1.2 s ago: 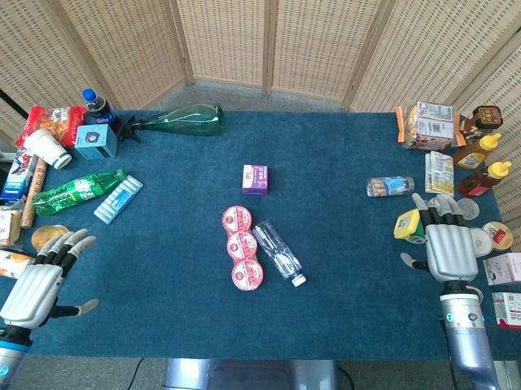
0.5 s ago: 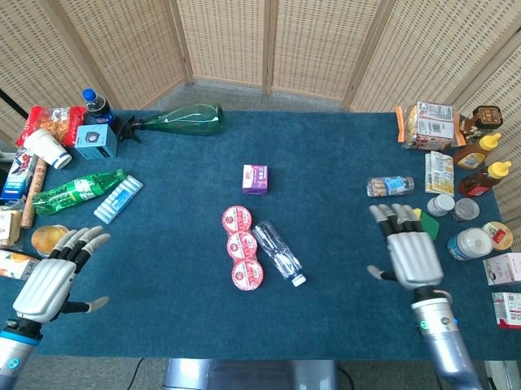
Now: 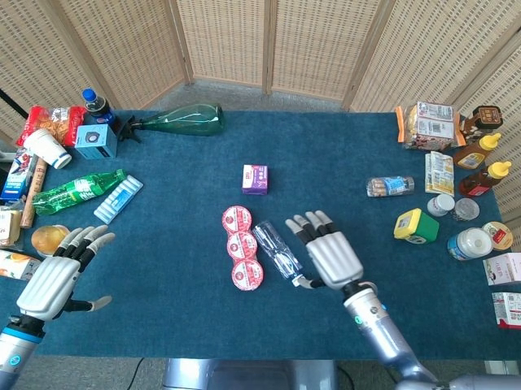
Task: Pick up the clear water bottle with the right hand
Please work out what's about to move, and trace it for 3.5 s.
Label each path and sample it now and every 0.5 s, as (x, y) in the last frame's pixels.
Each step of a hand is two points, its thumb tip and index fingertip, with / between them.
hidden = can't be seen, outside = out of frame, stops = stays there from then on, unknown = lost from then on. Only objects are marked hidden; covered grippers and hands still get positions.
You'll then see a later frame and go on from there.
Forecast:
clear water bottle: (278, 253) (278, 253) (278, 252) (280, 243) (282, 230) (285, 226) (296, 218) (305, 206)
left robot hand: (112, 298)/(114, 236) (113, 300)/(116, 236) (109, 301)/(112, 237) (106, 301)/(108, 237) stops
right robot hand: (299, 280)/(287, 221) (275, 280)/(263, 224) (274, 274)/(263, 220) (282, 261)/(274, 209) (289, 247)/(280, 196) (289, 244)/(281, 200) (299, 234)/(298, 202) (308, 223)/(311, 191)

